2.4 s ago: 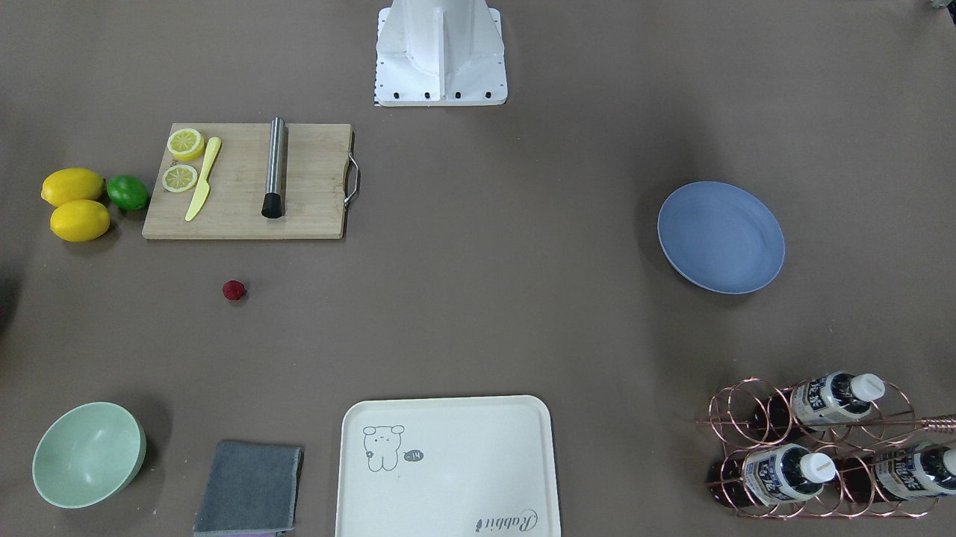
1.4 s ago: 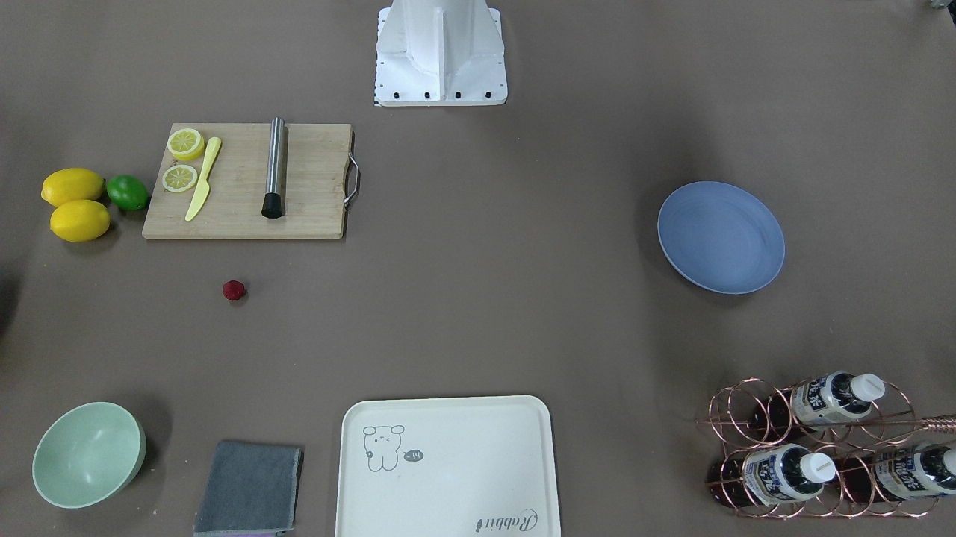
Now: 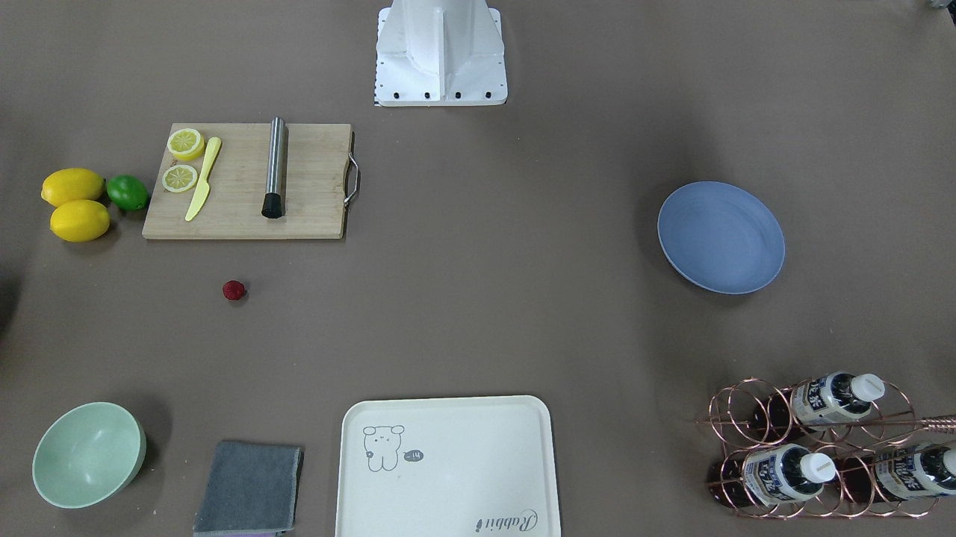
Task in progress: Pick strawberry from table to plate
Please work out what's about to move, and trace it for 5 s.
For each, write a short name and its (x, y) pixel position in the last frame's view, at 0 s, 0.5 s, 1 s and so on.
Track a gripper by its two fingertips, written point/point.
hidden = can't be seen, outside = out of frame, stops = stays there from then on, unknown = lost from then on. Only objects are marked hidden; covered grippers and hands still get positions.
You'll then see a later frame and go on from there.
blue plate: (721, 237) (721, 237) (721, 237) (721, 237) (721, 237) (721, 237) (715, 239) (689, 233) (662, 227) (574, 225) (488, 223)
robot's left gripper: outside outside (938, 233)/(886, 223) (832, 244)/(791, 234) (791, 246)/(753, 237) (786, 246)/(753, 239) (769, 246)/(765, 245) (756, 238)/(755, 237) (721, 232)/(720, 231) (648, 235)/(646, 235) (553, 220)/(552, 220)
robot's right gripper: outside outside outside outside outside outside outside outside (16, 237)/outside (81, 248)/(16, 245) (154, 279)/(97, 273)

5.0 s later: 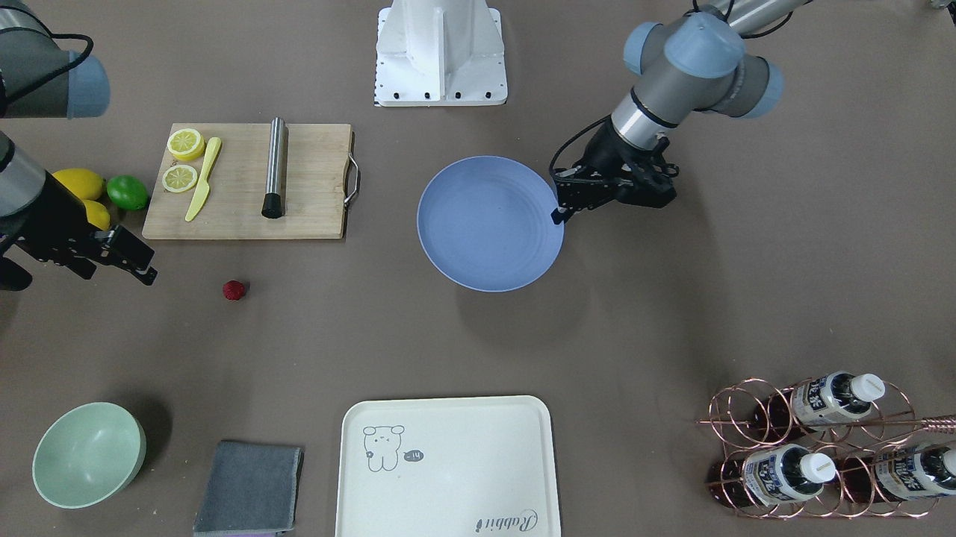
blue plate: (490, 224) (448, 214) (439, 224) (438, 229) stops
red strawberry: (235, 289) (235, 289) (235, 289) (235, 289) (235, 289) (234, 290) (233, 291) (250, 287) (296, 276) (340, 265) (374, 253)
robot's left gripper: (557, 221)/(555, 221) (510, 210)/(508, 210) (498, 218)/(497, 218) (527, 232)/(499, 231) (546, 236)/(502, 234) (548, 238)/(503, 235) (549, 239)/(504, 237) (558, 246)/(512, 244) (610, 266)/(558, 253) (697, 282)/(642, 269) (817, 277)/(762, 261)
robot's right gripper: (151, 278)/(94, 273) (197, 277)/(143, 270) (217, 273)/(165, 265) (234, 269)/(183, 260) (253, 272)/(202, 263) (259, 287)/(208, 278) (251, 293)/(214, 286) (245, 296)/(226, 293) (277, 294)/(258, 291) (358, 265)/(339, 263) (413, 234)/(394, 233)

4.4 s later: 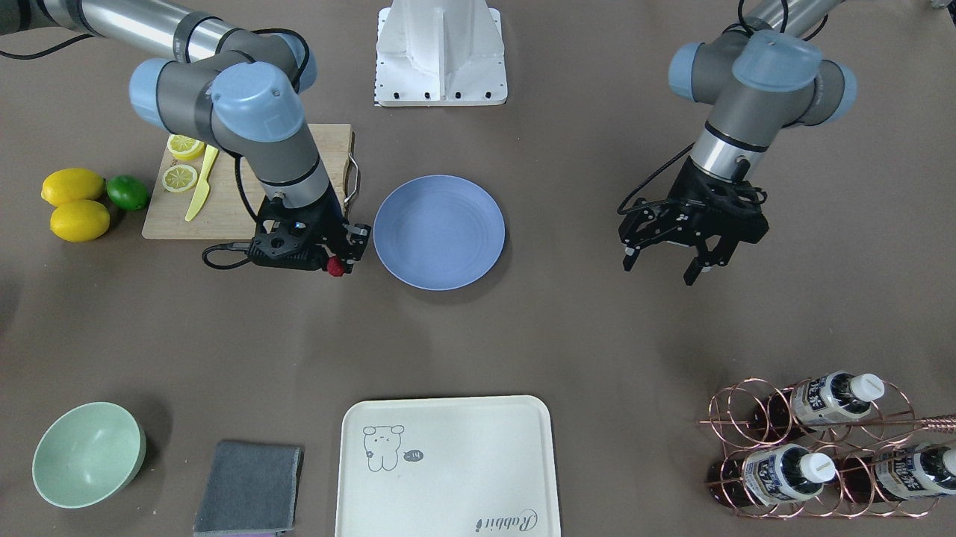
red strawberry: (335, 267) (368, 255) (402, 243) (436, 232) stops
robot's left gripper: (684, 282)/(628, 268) (801, 276)/(745, 260) (882, 289)/(824, 272) (924, 292)/(865, 275) (928, 292)/(869, 275) (927, 289)/(870, 270) outside/(946, 258) outside outside stops
robot's right gripper: (347, 270)/(328, 268) (407, 236)/(388, 235) (432, 233)/(414, 233) (447, 235)/(430, 235) (456, 235)/(425, 235) (415, 218)/(360, 214) (230, 230)/(164, 228) outside outside outside outside

